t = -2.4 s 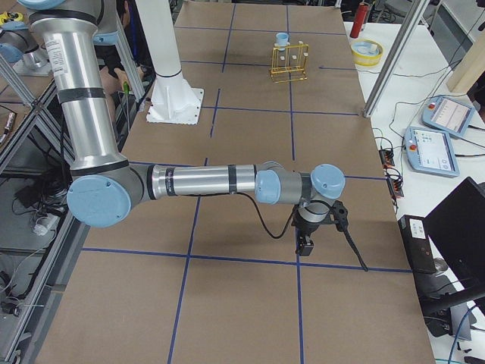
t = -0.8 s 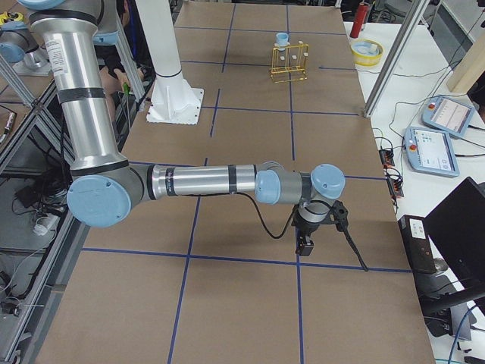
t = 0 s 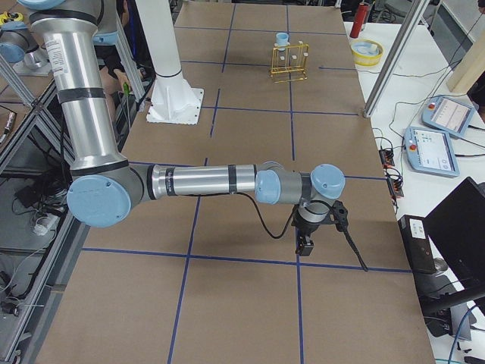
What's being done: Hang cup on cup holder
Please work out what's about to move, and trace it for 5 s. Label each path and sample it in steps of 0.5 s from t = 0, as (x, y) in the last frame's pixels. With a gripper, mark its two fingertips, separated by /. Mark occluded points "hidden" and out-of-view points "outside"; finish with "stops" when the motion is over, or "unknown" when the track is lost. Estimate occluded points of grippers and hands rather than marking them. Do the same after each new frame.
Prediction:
robot's left gripper: outside outside outside/(288, 4) (288, 6)/(288, 12) (282, 16)/(283, 21) (275, 23)/(278, 28) (272, 27)/(275, 34) (272, 32)/(275, 39) (273, 35)/(275, 42) (273, 37)/(275, 45) (273, 39)/(275, 47)

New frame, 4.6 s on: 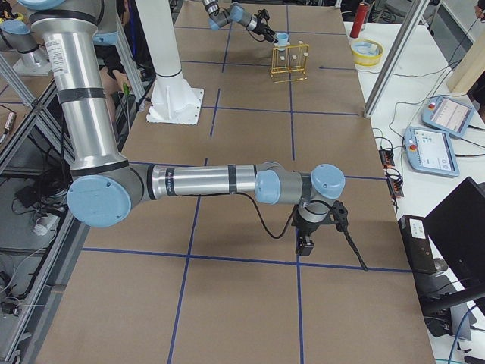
light blue cup: (282, 41) (282, 41) (282, 41) (283, 41) (284, 40) (284, 40) (285, 39) (286, 38) (288, 31) (290, 22) (289, 16)
robot's left gripper: (273, 37)/(275, 45) (273, 39)/(276, 47) (277, 40)/(280, 47) (280, 41)/(283, 48) (281, 42)/(285, 50) (281, 44)/(284, 51) (281, 45)/(284, 52) (284, 45)/(286, 50) (287, 41)/(289, 45) (291, 28)/(291, 34) (290, 20)/(289, 28)

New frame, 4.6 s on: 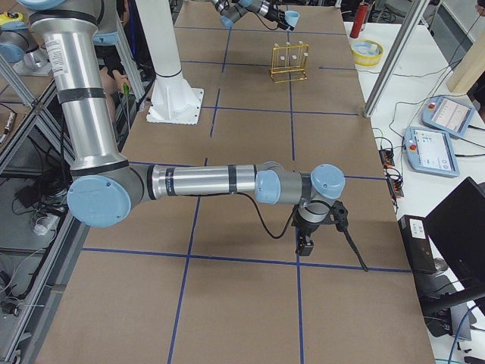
light blue cup: (291, 19) (289, 15) (286, 12) (285, 12) (283, 13) (283, 12) (282, 11) (280, 12) (278, 14) (278, 20) (279, 26)
robot's left gripper: (291, 26)/(291, 32) (290, 18)/(288, 27) (290, 15)/(286, 25) (288, 18)/(283, 28) (290, 12)/(285, 23) (291, 6)/(286, 15) (289, 5)/(286, 13) (287, 7)/(283, 12) (283, 13)/(281, 15) (284, 20)/(282, 22) (285, 26)/(282, 27)

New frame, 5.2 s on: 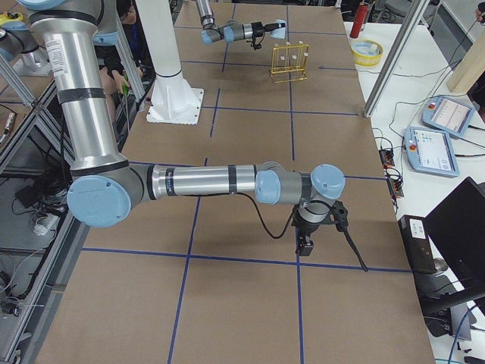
light blue cup: (279, 29) (278, 33) (276, 36) (275, 39) (274, 41) (274, 42) (275, 45) (275, 49) stops
robot's left gripper: (283, 28)/(281, 28) (282, 31)/(280, 32) (282, 36)/(280, 36) (279, 39)/(277, 38) (279, 41)/(277, 40) (279, 41)/(277, 41) (278, 41)/(276, 41) (278, 39)/(276, 40) (277, 27)/(275, 31) (273, 13)/(273, 25) (272, 12)/(272, 29)

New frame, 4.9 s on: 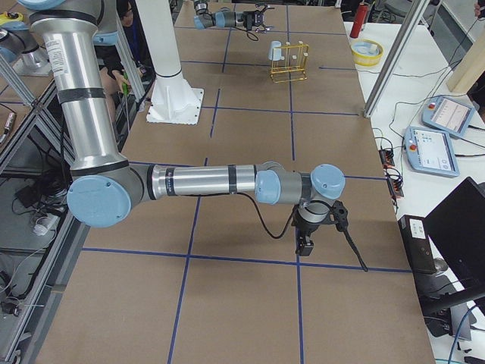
robot's left gripper: (273, 12)/(272, 29) (272, 18)/(272, 31) (269, 29)/(269, 36) (262, 36)/(262, 41) (265, 27)/(262, 33) (281, 4)/(277, 12) outside outside outside stops

